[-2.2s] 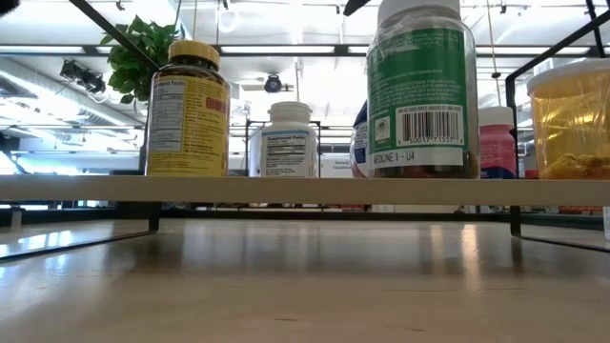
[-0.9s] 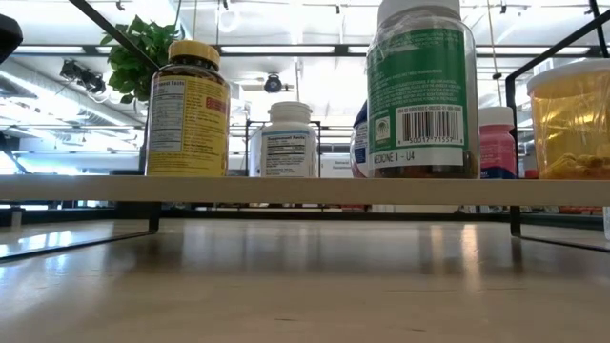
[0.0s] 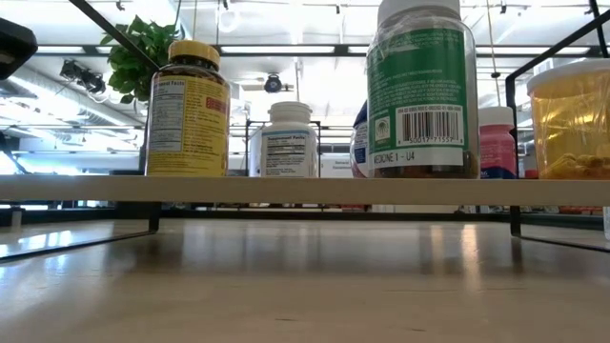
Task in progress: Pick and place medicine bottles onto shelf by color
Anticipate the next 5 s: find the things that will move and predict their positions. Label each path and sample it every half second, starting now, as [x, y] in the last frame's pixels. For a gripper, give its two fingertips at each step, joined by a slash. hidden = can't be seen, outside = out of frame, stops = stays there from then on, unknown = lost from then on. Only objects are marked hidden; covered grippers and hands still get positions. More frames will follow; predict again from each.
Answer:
white bottle with blue label: hidden hidden hidden hidden hidden [254, 62] [254, 101] [255, 110] stops
robot's left gripper: outside outside outside outside outside [272, 53]/[259, 21] [281, 86]/[271, 58] [276, 96]/[265, 71] [277, 100]/[264, 67] [293, 71]/[282, 20] outside
robot's right gripper: outside outside outside outside outside outside outside outside outside outside outside/[432, 9]

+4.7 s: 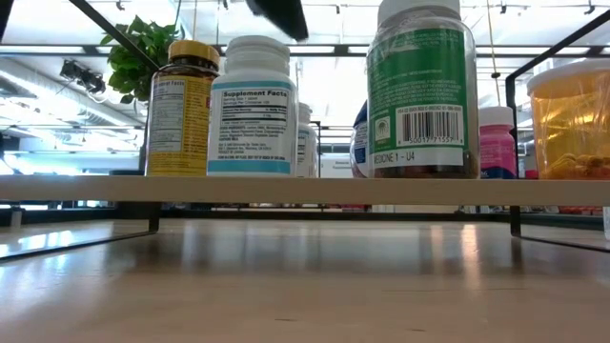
robot's left gripper: [303, 39]/outside outside outside outside outside outside outside outside outside outside outside
robot's right gripper: outside [429, 12]/[444, 28] [514, 43]/[528, 57] outside outside outside outside/[608, 161] outside outside outside outside

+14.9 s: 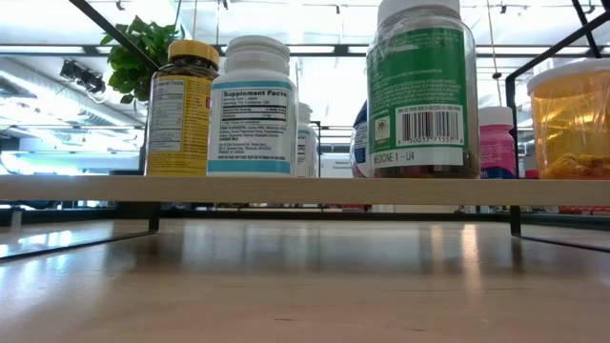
white bottle with red stripe: hidden hidden hidden hidden [147, 13] [145, 34] [145, 57] [145, 69] [134, 78] [128, 85] [121, 92]
robot's right gripper: outside outside outside outside outside outside/[191, 8] outside/[187, 32] [173, 24]/[191, 54] [159, 16]/[179, 52] [158, 11]/[177, 50] [156, 7]/[179, 52]

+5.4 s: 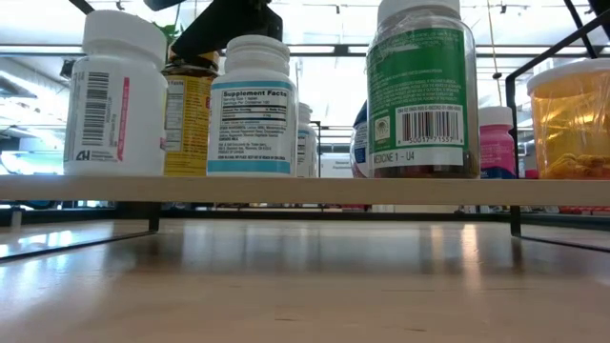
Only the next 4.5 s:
robot's right gripper: [156, 11]/[181, 54] outside/[194, 7] outside outside outside outside outside outside outside outside

